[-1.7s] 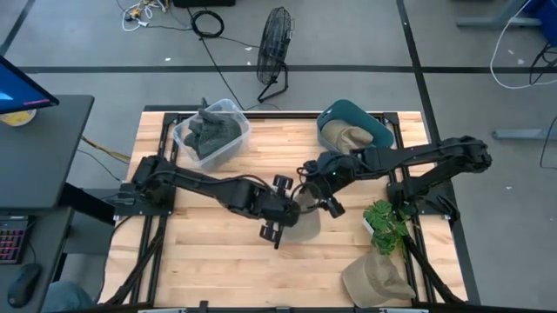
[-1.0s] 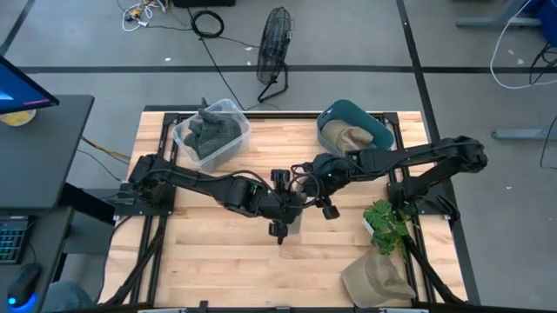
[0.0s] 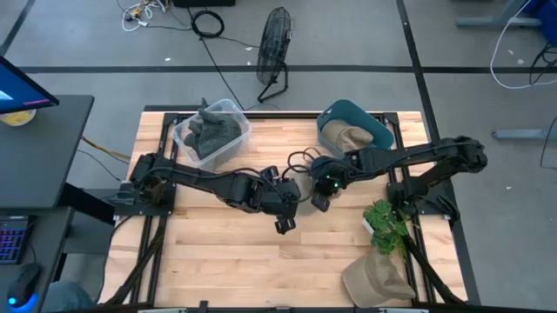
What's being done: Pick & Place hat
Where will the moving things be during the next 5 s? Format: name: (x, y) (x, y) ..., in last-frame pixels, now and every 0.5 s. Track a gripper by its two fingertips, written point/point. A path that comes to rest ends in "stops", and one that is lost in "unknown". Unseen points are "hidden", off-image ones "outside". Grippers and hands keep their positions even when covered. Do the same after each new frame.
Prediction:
tan baseball cap: (304, 190) (333, 153) (352, 132) (351, 134) (353, 134) (357, 132) stops
robot's left gripper: (290, 190)/(294, 204) (290, 193)/(294, 206) (290, 192)/(295, 205) (290, 192)/(295, 205) (290, 192)/(295, 205) (290, 193)/(295, 205) (289, 199)/(294, 212) (279, 190)/(285, 203) (273, 188)/(278, 202) (272, 192)/(276, 205) (269, 200)/(273, 214)
robot's right gripper: (312, 191)/(312, 191) (336, 131)/(336, 131) (354, 127)/(355, 127) (345, 127)/(348, 128) (342, 127)/(351, 127) (341, 135)/(347, 132) (342, 181)/(338, 173) (348, 208)/(339, 198) (363, 254)/(349, 242) (391, 283)/(375, 274) (383, 275)/(367, 269)

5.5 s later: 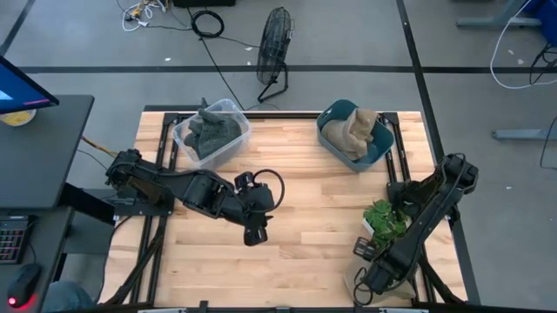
tan baseball cap: (376, 278) (375, 279) (369, 275) (339, 253) (318, 195) (333, 150) (347, 134) (350, 138) (354, 140) stops
robot's left gripper: (269, 202)/(272, 217) (269, 202)/(272, 216) (269, 202)/(272, 216) (269, 202)/(272, 216) (271, 203)/(275, 217) (272, 202)/(275, 216) (275, 202)/(279, 216) (276, 199)/(280, 213) (276, 197)/(281, 211) (267, 179)/(273, 193) (241, 161)/(248, 175)
robot's right gripper: (388, 263)/(373, 256) (388, 269)/(373, 262) (371, 269)/(370, 268) (352, 264)/(352, 263) (329, 187)/(329, 187) (355, 123)/(355, 123) (363, 126)/(363, 126) (365, 133)/(365, 130) (368, 129)/(369, 120) (346, 144)/(346, 137) (349, 154)/(347, 149)

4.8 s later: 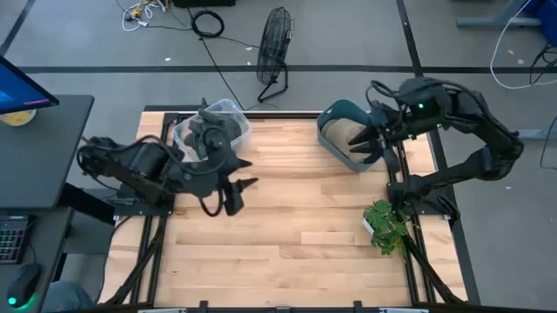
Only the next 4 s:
robot's left gripper: (254, 165)/(259, 179) (226, 160)/(233, 173) (230, 161)/(234, 172) (216, 155)/(219, 164) (215, 159)/(217, 168) stops
robot's right gripper: (350, 151)/(349, 144) (352, 156)/(351, 152) (354, 165)/(352, 161) (362, 166)/(361, 161) (365, 171)/(364, 167) (363, 175)/(361, 171) (355, 173)/(354, 170) (350, 175)/(349, 172) (348, 178)/(347, 175)

